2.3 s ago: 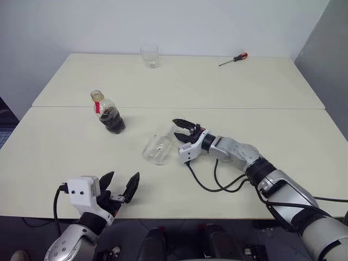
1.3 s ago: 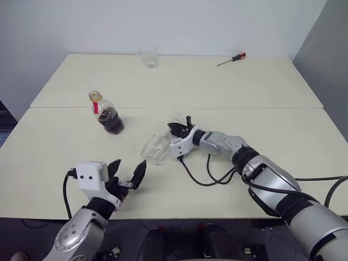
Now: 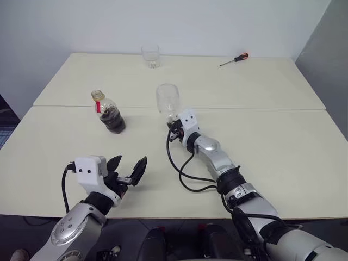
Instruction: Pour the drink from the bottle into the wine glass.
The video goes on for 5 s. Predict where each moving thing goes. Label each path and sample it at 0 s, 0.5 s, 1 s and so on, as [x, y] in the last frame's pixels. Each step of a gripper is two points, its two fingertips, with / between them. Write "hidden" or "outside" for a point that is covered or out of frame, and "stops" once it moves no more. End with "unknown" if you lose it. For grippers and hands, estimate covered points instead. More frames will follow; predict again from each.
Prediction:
plastic cola bottle: [109, 113] [109, 113] [109, 113] [109, 113] [109, 113] [109, 113] [109, 113] [116, 108] [141, 85] [146, 79] [144, 75]
left gripper: [121, 156]/[146, 157] [122, 157]/[146, 158] [116, 154]/[140, 155] [105, 141]/[130, 140] [99, 125]/[124, 124] [99, 116]/[122, 114] [101, 113]/[119, 110] [108, 107]/[124, 106] [135, 82]/[148, 89] [143, 71]/[149, 83] [142, 64]/[146, 78]
right gripper: [167, 124]/[173, 122] [167, 133]/[180, 126] [175, 151]/[191, 137] [184, 161]/[198, 144] [182, 159]/[196, 143] [181, 159]/[196, 143] [182, 157]/[196, 142] [182, 154]/[197, 139] [183, 150]/[198, 134] [184, 146]/[199, 131] [183, 147]/[199, 132]

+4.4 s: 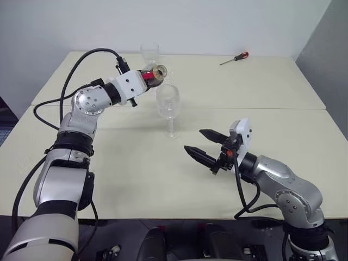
plastic cola bottle: [147, 79] [145, 76] [142, 73] [140, 72] [138, 70] [138, 65] [139, 62] [138, 59] [138, 60] [138, 58] [138, 57]
left gripper: [142, 72]/[149, 83] [143, 67]/[147, 80] [142, 64]/[144, 77] [142, 63]/[141, 76] [142, 62]/[138, 75] [143, 57]/[139, 71] [145, 54]/[140, 67] [143, 52]/[138, 65] [143, 53]/[138, 66] [142, 51]/[138, 64] [141, 50]/[137, 63]

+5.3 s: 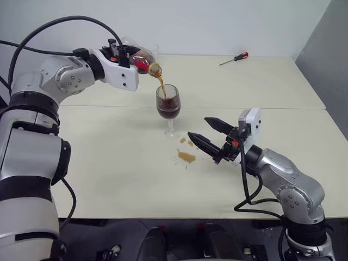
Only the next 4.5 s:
plastic cola bottle: [138, 56] [139, 59] [140, 62] [143, 66] [122, 79] [105, 99] [108, 109] [111, 111] stops
left gripper: [141, 49]/[137, 63] [140, 52]/[138, 65] [139, 54]/[139, 67] [139, 61]/[146, 73] [115, 78]/[130, 83] [98, 100]/[114, 100] [101, 110]/[116, 109] [100, 110]/[122, 110] [101, 122]/[126, 122] [124, 146]/[147, 147]
right gripper: [188, 132]/[204, 119] [188, 134]/[205, 121] [189, 137]/[205, 123] [189, 139]/[205, 125] [184, 146]/[200, 129] [180, 153]/[194, 133] [179, 153]/[194, 134] [180, 152]/[194, 133] [188, 157]/[202, 137] [216, 150]/[238, 140]

